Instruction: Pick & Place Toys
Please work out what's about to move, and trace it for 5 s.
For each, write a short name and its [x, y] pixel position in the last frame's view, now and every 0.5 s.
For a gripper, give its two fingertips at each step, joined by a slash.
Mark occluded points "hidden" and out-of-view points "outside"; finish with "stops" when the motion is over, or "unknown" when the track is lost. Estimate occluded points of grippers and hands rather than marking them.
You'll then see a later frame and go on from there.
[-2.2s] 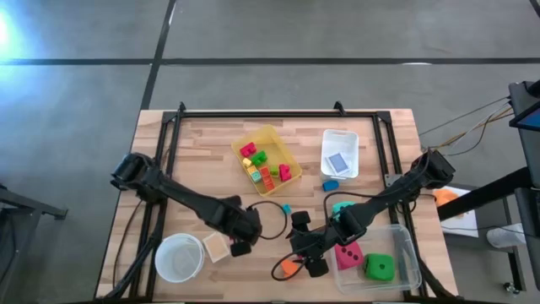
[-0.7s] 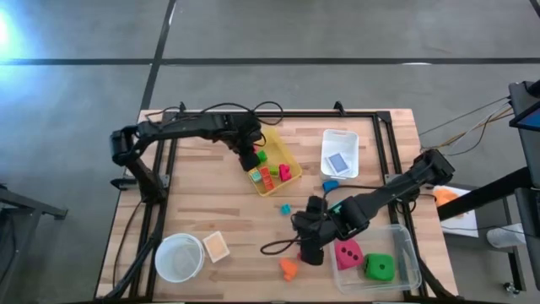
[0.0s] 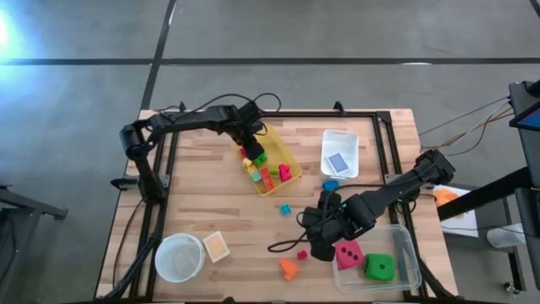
robot's left gripper: [254, 147]/[254, 147] [253, 150]/[253, 150] [251, 150]/[251, 151] [249, 153]/[249, 153] [249, 155]/[249, 156] [249, 155]/[249, 156] [249, 155]/[249, 156] [245, 152]/[251, 159] [245, 151]/[252, 159] [247, 147]/[253, 156] [246, 163]/[249, 175]
robot's right gripper: [312, 238]/[316, 216] [312, 240]/[315, 218] [313, 240]/[316, 218] [313, 240]/[316, 218] [313, 241]/[316, 219] [313, 241]/[316, 219] [314, 240]/[318, 218] [314, 241]/[317, 219] [313, 241]/[317, 219] [314, 230]/[323, 211] [321, 218]/[335, 204]

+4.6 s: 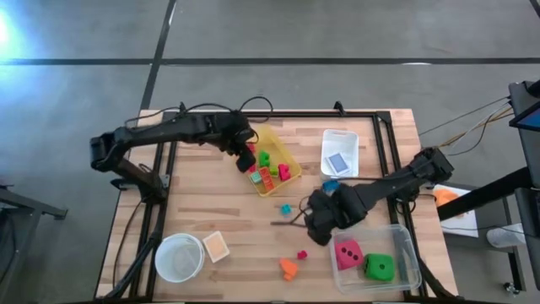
robot's left gripper: [248, 150]/[254, 159] [244, 165]/[246, 178] [238, 167]/[239, 180] [232, 169]/[234, 182] stops
robot's right gripper: [319, 224]/[330, 207] [317, 219]/[331, 204] [299, 217]/[311, 202] [303, 209]/[318, 197] [306, 213]/[319, 195] [312, 207]/[330, 195] [323, 211]/[342, 200] [337, 213]/[356, 202] [337, 214]/[356, 204] stops

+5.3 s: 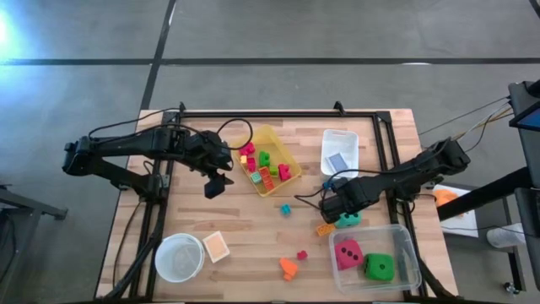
teal foam die: [347, 215] [348, 215] [349, 215] [347, 213] [345, 212] [339, 207] [332, 201] [340, 218] [355, 246] [366, 263] [371, 262]
robot's right gripper: [337, 214]/[356, 206] [339, 216]/[358, 207] [345, 215]/[354, 211] [346, 216]/[352, 213] [343, 210]/[345, 209] [339, 203]/[340, 202] [336, 199]/[336, 199] [341, 211]/[341, 211] [359, 237]/[359, 237] [370, 258]/[370, 258] [374, 255]/[374, 255]

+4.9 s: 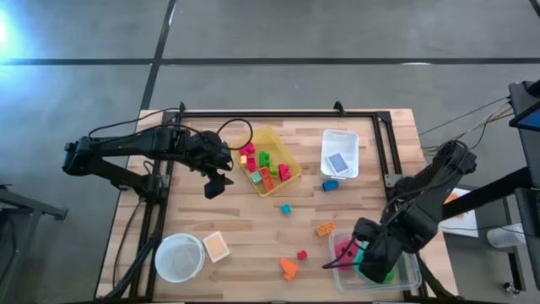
teal foam die: [371, 263] [370, 258] [370, 258] [371, 260] [370, 260] [370, 259] [371, 258] [371, 255] [371, 255] [373, 254] [375, 251]
robot's right gripper: [374, 257]/[374, 256] [374, 252]/[374, 252] [370, 256]/[371, 255] [371, 258]/[372, 258] [370, 260]/[371, 259] [368, 263]/[373, 256] [365, 268]/[375, 253] [369, 262]/[379, 247] [369, 261]/[380, 246] [371, 259]/[382, 244] [373, 256]/[385, 241]

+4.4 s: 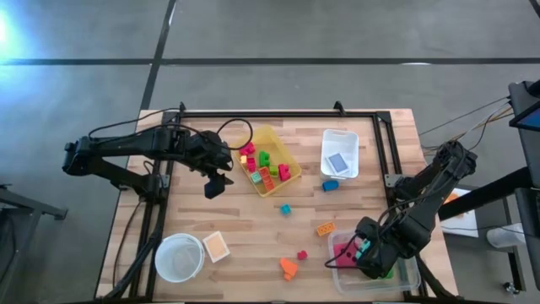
robot's right gripper: [371, 259]/[381, 244] [373, 256]/[384, 241] [372, 253]/[384, 239] [355, 235]/[369, 223] [336, 225]/[340, 208] [323, 227]/[326, 210] [317, 227]/[316, 210] [317, 230]/[315, 214] [319, 237]/[317, 220] [322, 239]/[320, 222] [327, 238]/[324, 222]

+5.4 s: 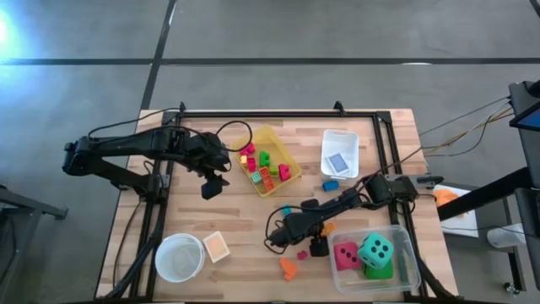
robot's right gripper: [325, 236]/[322, 221] [324, 232]/[323, 225] [323, 235]/[322, 228] [313, 236]/[312, 229] [294, 219]/[294, 212] [279, 186]/[282, 179] [278, 162]/[282, 157] [279, 166]/[283, 161] [281, 169]/[285, 165] [281, 173]/[285, 168] [281, 176]/[285, 171]

